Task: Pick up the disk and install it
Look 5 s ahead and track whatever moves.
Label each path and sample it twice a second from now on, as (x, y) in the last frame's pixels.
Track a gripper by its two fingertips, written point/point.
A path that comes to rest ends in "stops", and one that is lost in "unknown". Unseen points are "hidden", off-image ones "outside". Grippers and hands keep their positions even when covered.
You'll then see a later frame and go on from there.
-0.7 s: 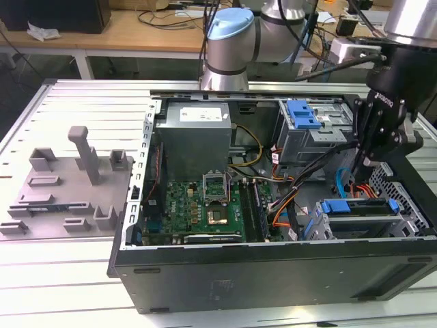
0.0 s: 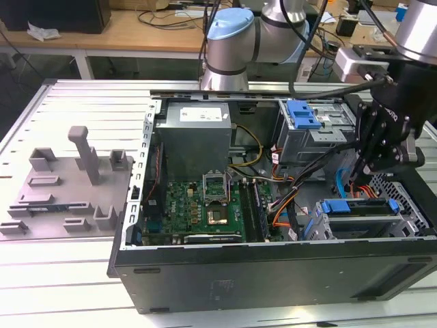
gripper: (360, 177)/(361, 180) (362, 185)/(364, 188) (362, 184)/(364, 188) (364, 188)/(366, 192) (364, 188)/(366, 192) (364, 188)/(365, 192) (364, 188)/(365, 192) (364, 189)/(366, 193) (364, 190)/(366, 194) stops

